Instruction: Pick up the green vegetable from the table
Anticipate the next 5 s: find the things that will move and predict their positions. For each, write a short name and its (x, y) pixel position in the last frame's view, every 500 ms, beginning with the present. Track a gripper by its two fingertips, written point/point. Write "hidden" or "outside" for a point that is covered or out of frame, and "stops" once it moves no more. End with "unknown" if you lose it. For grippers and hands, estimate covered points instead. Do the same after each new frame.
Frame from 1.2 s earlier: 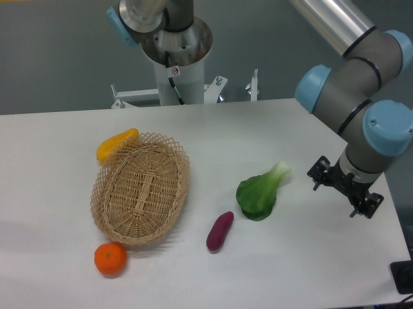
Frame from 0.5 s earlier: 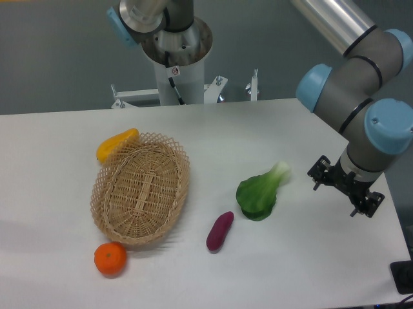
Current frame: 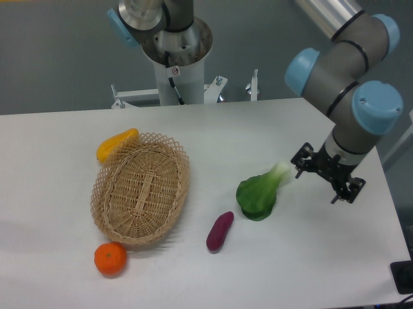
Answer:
green bok choy: (261, 192) (261, 192) (261, 192) (261, 192) (261, 192) (261, 192) (270, 196) (282, 196) (299, 204) (312, 212) (313, 213)
gripper: (332, 198)/(300, 175) (311, 193)/(281, 172) (293, 184)/(266, 163) (286, 181)/(261, 161) (283, 183)/(258, 164) (275, 184)/(264, 176) (283, 182)/(283, 182) (295, 178)/(294, 178) (311, 186)/(310, 185) (326, 195)/(325, 194) (327, 196)/(325, 194)

